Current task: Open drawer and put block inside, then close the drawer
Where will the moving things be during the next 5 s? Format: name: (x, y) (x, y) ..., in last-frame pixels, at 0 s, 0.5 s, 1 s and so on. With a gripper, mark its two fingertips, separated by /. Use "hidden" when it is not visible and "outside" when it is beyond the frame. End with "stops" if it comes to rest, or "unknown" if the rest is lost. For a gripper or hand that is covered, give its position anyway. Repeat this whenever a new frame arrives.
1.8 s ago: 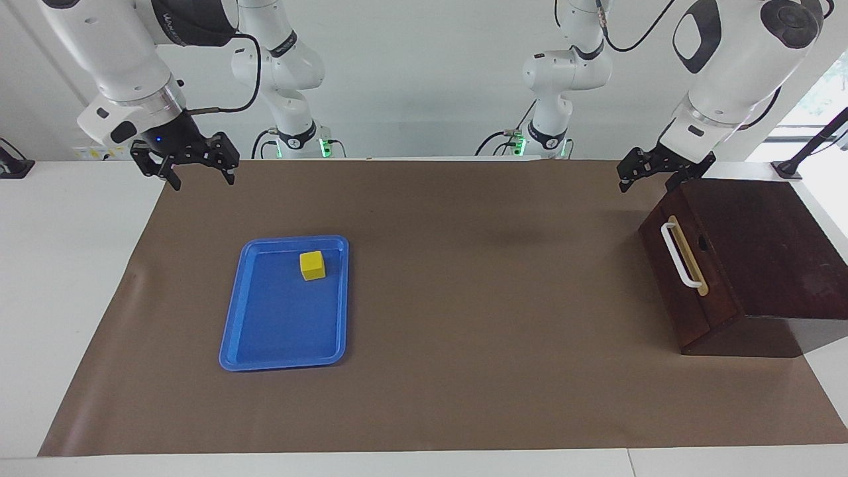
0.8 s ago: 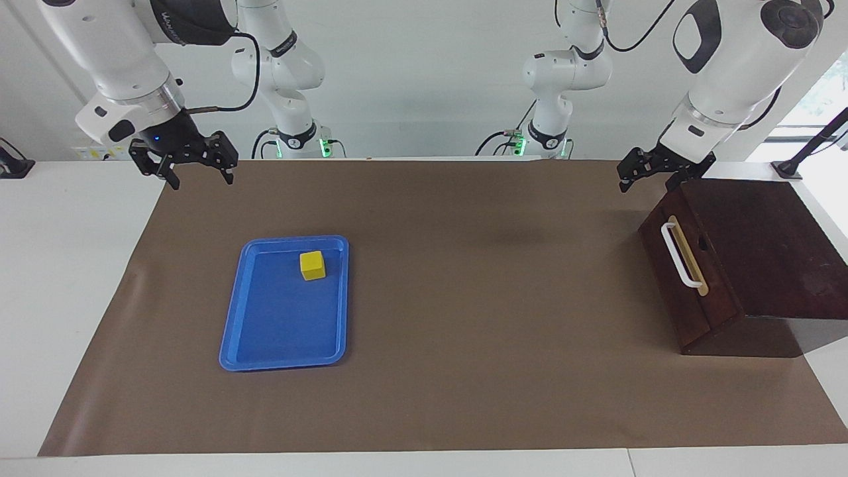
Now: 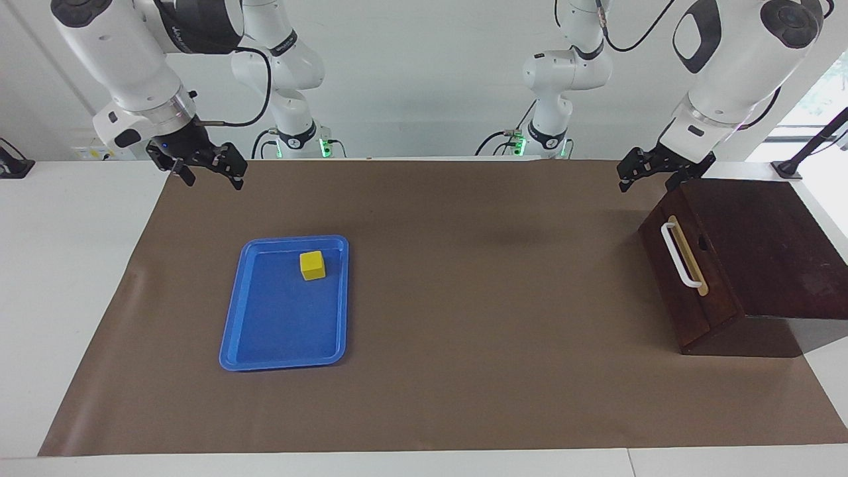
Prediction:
yellow block: (313, 265) (313, 265) (313, 265) (313, 265) (313, 265) (313, 265) (313, 265) (313, 266) (311, 268) (310, 263) (312, 245)
wooden drawer with white handle: (733, 260) (733, 260) (733, 260) (733, 260) (733, 260) (733, 260) (733, 260) (733, 260) (722, 260) (699, 261) (683, 262)
robot's left gripper: (625, 188)/(668, 187) (625, 188)/(668, 187) (625, 188)/(668, 187) (625, 188)/(668, 187) (624, 187)/(667, 186) (619, 185)/(663, 184) (633, 232)/(677, 225) (636, 259)/(677, 249) (637, 269)/(679, 260) (590, 273)/(631, 266) (568, 268)/(608, 262)
robot's right gripper: (194, 182)/(239, 186) (240, 191)/(267, 209) (284, 227)/(293, 256) (300, 239)/(306, 270) (300, 249)/(305, 279) (303, 251)/(310, 281) (304, 251)/(311, 280) (308, 257)/(313, 276) (308, 260)/(313, 277) (303, 260)/(307, 277) (297, 239)/(303, 256)

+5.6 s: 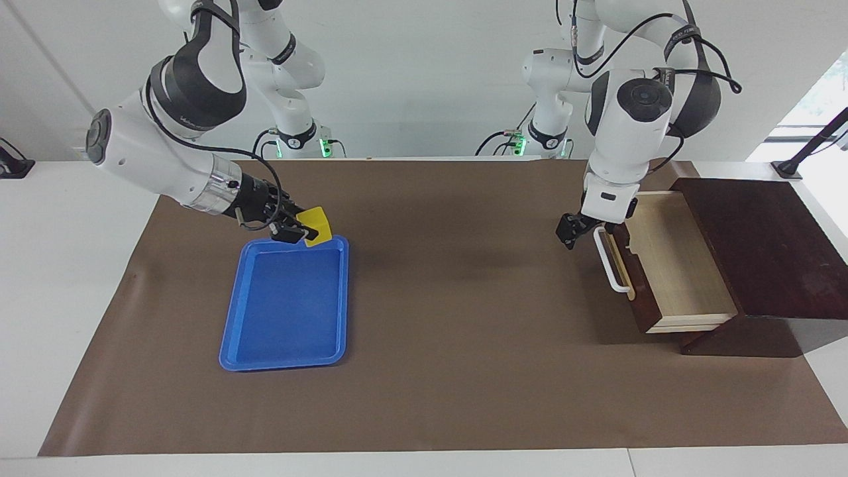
yellow block: (314, 225) (375, 212) (432, 212) (449, 213) (452, 212) (452, 211) (452, 211) (456, 213) (531, 218) (638, 229) (660, 236)
robot's left gripper: (570, 246)/(607, 232) (562, 240)/(572, 209) (543, 235)/(535, 201) (496, 226)/(484, 194) (472, 229)/(458, 198) (462, 230)/(449, 200) (459, 228)/(451, 209) (460, 228)/(451, 209) (534, 236)/(524, 216) (672, 244)/(660, 223) (664, 258)/(654, 239)
robot's right gripper: (308, 218)/(316, 235) (368, 202)/(375, 221) (426, 201)/(431, 221) (442, 202)/(448, 222) (445, 200)/(450, 220) (445, 200)/(450, 219) (444, 199)/(450, 218) (439, 192)/(445, 224) (424, 195)/(428, 232) (371, 203)/(372, 241) (312, 200)/(327, 229)

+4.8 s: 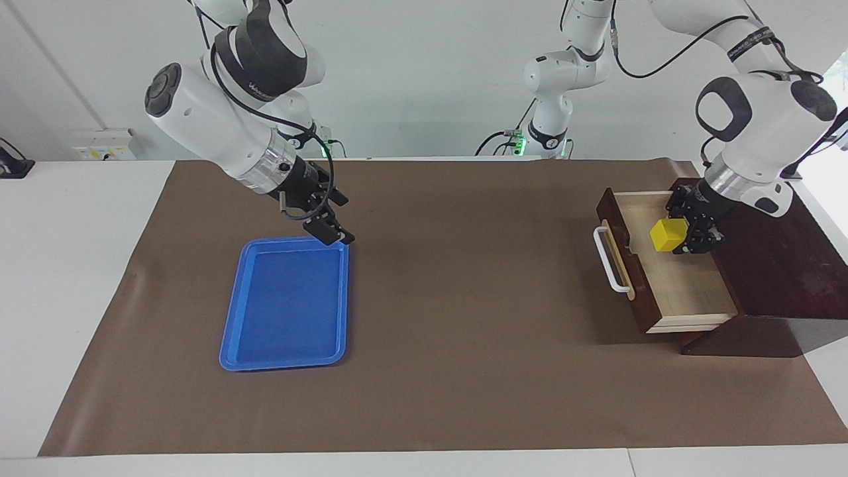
yellow block: (669, 235) (650, 237) (647, 242) (664, 242) (690, 241) hidden hidden hidden hidden hidden hidden
wooden drawer with white handle: (665, 262) (665, 262) (665, 262) (674, 262) (707, 260) (733, 260) stops
robot's left gripper: (680, 251)/(669, 232) (660, 254)/(650, 233) (647, 258)/(632, 224) (629, 274)/(617, 240) (681, 271)/(667, 237) (694, 267)/(682, 234) (668, 214)/(683, 186) (624, 195)/(661, 183) (622, 191)/(664, 186) (628, 189)/(670, 185) (630, 189)/(672, 185)
robot's right gripper: (345, 204)/(351, 239) (274, 190)/(299, 212) (206, 186)/(247, 190) (171, 170)/(222, 165) (167, 183)/(218, 177) (176, 187)/(225, 182) stops

